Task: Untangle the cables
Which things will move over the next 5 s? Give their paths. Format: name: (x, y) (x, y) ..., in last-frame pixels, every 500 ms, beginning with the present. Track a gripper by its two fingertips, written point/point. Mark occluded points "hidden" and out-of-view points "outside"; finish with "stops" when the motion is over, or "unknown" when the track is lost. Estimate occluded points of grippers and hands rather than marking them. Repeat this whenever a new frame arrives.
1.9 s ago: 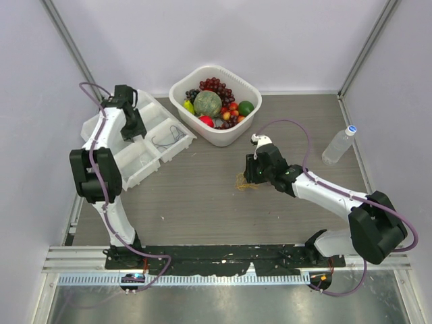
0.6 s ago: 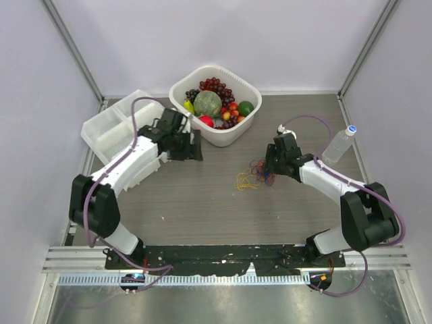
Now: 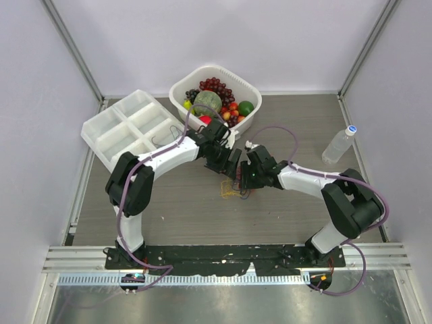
yellow cable: (231, 189) (231, 192) (221, 184) (201, 181) (176, 174) (191, 181) (201, 186) (201, 181) (188, 159) (162, 134) (150, 123)
blue cable: (243, 184) (244, 184) (251, 180) (260, 176) (267, 174) stops
red cable: (242, 178) (242, 178) (249, 174) (258, 171) (265, 169) stops
orange cable: (242, 176) (242, 177) (249, 173) (258, 169) (265, 168) stops
purple cable: (241, 182) (242, 182) (247, 177) (256, 173) (263, 171) stops
robot's left gripper: (221, 173)/(235, 178) (220, 183)/(233, 189) (217, 187)/(217, 187) (193, 173)/(193, 173) (169, 165)/(169, 165) (195, 178)/(196, 178) (193, 178)/(213, 186) (202, 186)/(207, 188) (182, 155)/(182, 155) (150, 114)/(150, 113) (147, 122)/(158, 116)
robot's right gripper: (241, 186)/(248, 185) (243, 187)/(250, 187) (252, 183)/(259, 184) (263, 178)/(270, 180) (274, 177)/(281, 179) (272, 179)/(280, 181) (272, 180)/(280, 182) (272, 179)/(280, 181) (272, 178)/(279, 179) (269, 173)/(276, 174) (272, 168)/(280, 169)

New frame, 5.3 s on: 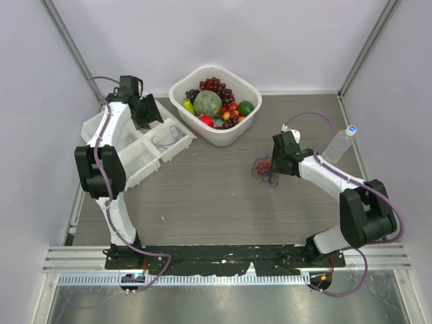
blue cable: (266, 173) (266, 173) (245, 192) (247, 193) (248, 193) (245, 191) (236, 187) (234, 186) (233, 180) (230, 155) (215, 112)
red cable: (265, 170) (265, 171) (242, 189) (245, 190) (247, 190) (242, 188) (234, 186) (232, 187) (232, 182) (229, 177) (233, 174)
orange cable: (265, 169) (265, 170) (241, 188) (244, 189) (247, 189) (242, 187) (234, 186) (233, 188) (232, 184) (230, 178) (234, 175)
purple cable: (264, 171) (264, 172) (245, 193) (247, 193) (248, 193) (244, 192) (234, 190) (232, 188) (232, 183) (229, 176) (234, 175)
robot's left gripper: (152, 127)/(164, 122) (197, 162)/(210, 163) (218, 187)/(229, 191) (234, 196)/(239, 199) (233, 200)/(238, 203) (235, 197)/(235, 197) (229, 188)/(229, 188) (231, 182)/(231, 182) (232, 176)/(232, 176) (234, 135)/(234, 135) (208, 67)/(208, 67)
robot's right gripper: (274, 168)/(282, 170) (266, 163)/(273, 163) (239, 177)/(247, 176) (259, 178)/(266, 179) (259, 179)/(266, 180) (257, 180)/(265, 181) (231, 178)/(241, 176) (234, 179)/(247, 177) (231, 176)/(244, 173) (233, 175)/(246, 175) (241, 177)/(256, 178)

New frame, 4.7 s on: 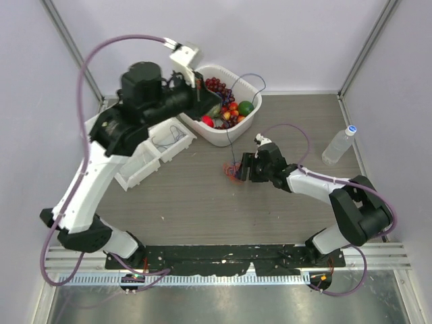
blue cable: (238, 111) (197, 113) (155, 115) (132, 117) (124, 132) (119, 144) hidden hidden (119, 147) stops
red cable: (233, 172) (233, 175) (233, 178) (234, 179) (234, 179) (234, 179) (234, 179) (234, 180) (234, 182) stops
orange cable: (234, 173) (234, 176) (235, 179) (235, 181) (235, 181) (235, 181) (235, 181) (235, 182) (236, 184) stops
purple cable: (234, 172) (234, 176) (234, 181) (234, 183) (234, 183) (234, 183) (234, 183) (234, 184) (234, 185) stops
robot's left gripper: (222, 99)/(222, 99) (202, 59)/(202, 59) (162, 75)/(162, 75) (122, 103)/(122, 103) (116, 119)/(116, 119) (116, 135)/(116, 135) (120, 146)/(135, 137) (203, 154)/(213, 154) (220, 176)/(230, 180) (215, 180)/(226, 184) (218, 181)/(224, 183)
robot's right gripper: (237, 175)/(250, 176) (245, 177)/(259, 178) (244, 174)/(259, 175) (245, 175)/(260, 175) (245, 172)/(260, 171) (246, 172)/(261, 171) (243, 169)/(258, 168) (238, 171)/(251, 171) (234, 178)/(244, 177) (236, 182)/(247, 182) (237, 183)/(247, 183)

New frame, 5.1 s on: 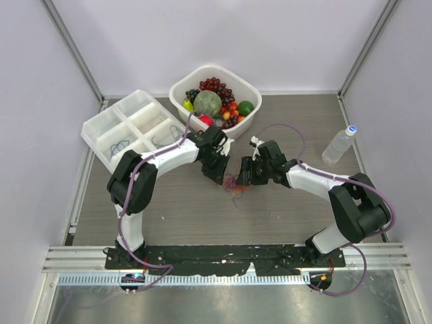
red cable: (233, 184) (231, 182) (233, 163) (216, 131) (182, 99) (137, 86) (128, 96) (136, 100) (134, 107) (132, 111) (132, 111)
orange cable: (236, 186) (234, 186) (236, 180) (240, 176) (244, 177) (246, 178) (246, 178) (246, 178) (246, 178) (241, 181) (232, 185)
purple cable: (233, 187) (232, 189) (234, 186) (238, 183) (241, 182) (243, 182) (243, 182) (243, 182) (243, 182) (238, 184) (229, 188)
robot's left gripper: (219, 182)/(222, 183) (223, 177)/(223, 177) (232, 155)/(232, 155) (213, 76)/(213, 76) (171, 60)/(171, 60) (124, 68)/(125, 68) (116, 80)/(116, 80) (125, 87)/(125, 87) (121, 96)/(127, 91) (149, 131)/(158, 126) (201, 175)/(211, 174)
robot's right gripper: (237, 183)/(247, 182) (229, 180)/(242, 178) (231, 183)/(244, 182) (245, 181)/(259, 181) (247, 181)/(261, 182) (250, 179)/(265, 178) (256, 176)/(271, 175) (260, 175)/(276, 174) (258, 174)/(274, 174) (256, 176)/(272, 177) (238, 185)/(249, 184)

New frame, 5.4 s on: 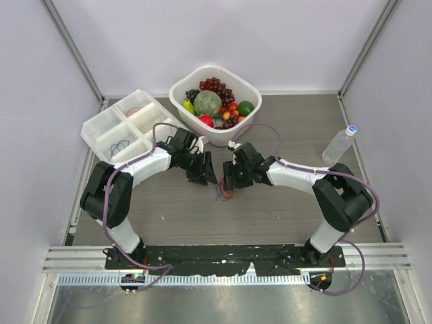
orange cable: (226, 188) (226, 188) (225, 186) (223, 182) (225, 171) (227, 149) (232, 137) (239, 131) (240, 136) (237, 121) (234, 111)
purple cable: (223, 191) (223, 191) (222, 190) (222, 184) (224, 172) (226, 153) (227, 149) (229, 145) (231, 160) (230, 181) (230, 190)
robot's left gripper: (208, 184)/(217, 182) (216, 176)/(223, 175) (222, 178)/(222, 178) (221, 167)/(221, 167) (223, 159)/(223, 159) (231, 143)/(231, 143) (229, 98)/(229, 98) (234, 106)/(234, 107) (236, 108)/(236, 108) (238, 99)/(239, 99) (219, 63)/(219, 63)
robot's right gripper: (224, 188)/(235, 186) (225, 191)/(236, 188) (226, 190)/(236, 187) (228, 181)/(240, 177) (225, 163)/(237, 161) (226, 162)/(231, 161) (239, 183)/(250, 183) (235, 149)/(247, 145) (233, 129)/(246, 126) (228, 164)/(229, 163) (251, 182)/(252, 182)

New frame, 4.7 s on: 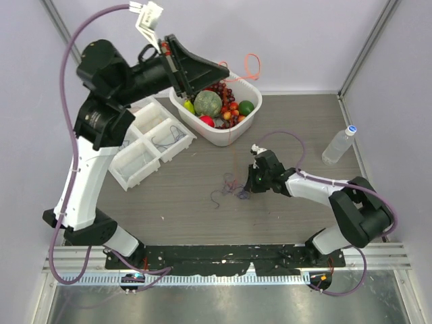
orange cable: (236, 111) (231, 111) (229, 109) (217, 90) (175, 67) (158, 92) (182, 101) (180, 141) (178, 178) (179, 191) (180, 195)
purple cable: (230, 190) (229, 190) (224, 192) (226, 189) (230, 185) (230, 184) (233, 185) (245, 183) (256, 182) stops
robot's left gripper: (230, 71)/(230, 71) (220, 63)/(220, 63) (221, 61)/(221, 61) (197, 31)/(197, 32) outside (157, 16)/(157, 16) (160, 70)/(161, 70) (181, 123)/(181, 123) (177, 162)/(178, 162) (163, 180)/(174, 177) (154, 190)/(173, 181)
robot's right gripper: (246, 188)/(246, 188) (246, 180)/(257, 180) (228, 173)/(238, 166) (215, 152)/(222, 149) (240, 175)/(247, 175) (235, 178)/(246, 175) (219, 188)/(223, 187) (248, 191)/(251, 190) (249, 187)/(253, 186) stops

